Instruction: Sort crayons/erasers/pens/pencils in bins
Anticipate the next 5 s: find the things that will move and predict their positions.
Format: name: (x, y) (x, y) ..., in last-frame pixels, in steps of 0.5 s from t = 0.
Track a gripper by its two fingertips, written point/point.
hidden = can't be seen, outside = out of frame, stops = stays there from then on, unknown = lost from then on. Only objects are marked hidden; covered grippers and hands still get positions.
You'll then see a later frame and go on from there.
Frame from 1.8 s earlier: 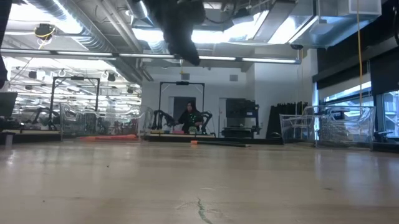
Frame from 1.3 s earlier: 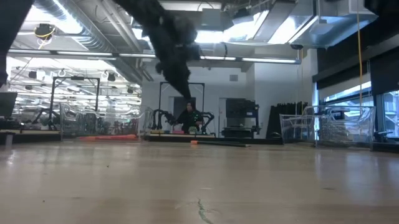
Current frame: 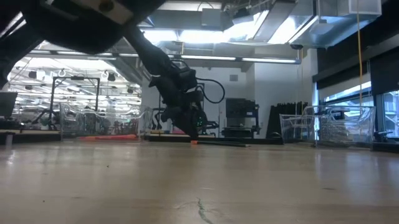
black pencil with orange eraser cap: (220, 144) (220, 144) (220, 144) (220, 144) (220, 144) (219, 143) (216, 127) (203, 94) (162, 83) (125, 89) (114, 111)
robot's left gripper: (197, 136)/(195, 137) (197, 140)/(195, 141) (196, 140)/(194, 141) (194, 141)/(193, 142) (193, 142)/(192, 143) (192, 143)/(192, 143) (190, 129)/(190, 129) (179, 89)/(179, 89) (140, 68)/(140, 68) (103, 65)/(103, 65) (93, 100)/(93, 100)

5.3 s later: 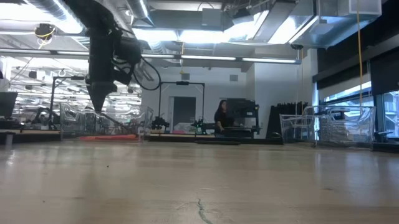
black pencil with orange eraser cap: (117, 123) (108, 134) stops
black pen: (218, 142) (218, 142) (218, 142) (218, 142) (218, 142) (218, 142) (218, 142) (218, 142) (217, 140) (214, 127) (227, 93)
robot's left gripper: (98, 111)/(98, 111) (99, 111)/(100, 113) (110, 100)/(112, 100) (123, 74)/(125, 74) (129, 71)/(130, 71) (136, 67)/(138, 67) stops
robot's right gripper: outside outside outside (234, 74)/(235, 76) (230, 117)/(230, 117) (232, 138)/(231, 138) (234, 145)/(233, 145) (233, 146)/(232, 145) (233, 144)/(233, 144) (231, 130)/(231, 131) (235, 91)/(236, 92)

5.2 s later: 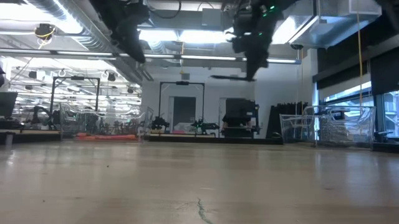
black pen: (233, 78) (279, 94) (309, 110) (316, 131) (317, 141) stops
robot's left gripper: (142, 63)/(144, 62) (153, 55)/(154, 54) (172, 34)/(173, 33) (171, 36)/(171, 35) (167, 41)/(168, 40) (142, 27)/(142, 27) (121, 21)/(121, 21) (113, 20)/(113, 20) (112, 40)/(112, 40) (112, 63)/(112, 63) (113, 65)/(113, 65)
robot's right gripper: (246, 81)/(247, 81) (296, 83)/(298, 83) (319, 112)/(321, 112) (326, 122)/(330, 122) (311, 114)/(318, 116) (275, 59)/(275, 59) (298, 14)/(298, 14) outside (341, 0)/(341, 0) (329, 25)/(329, 25) (317, 51)/(317, 51)

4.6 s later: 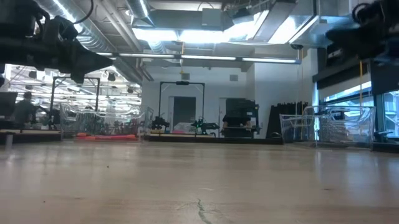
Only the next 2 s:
robot's right gripper: (327, 33)/(326, 33) (317, 51)/(317, 52) stops

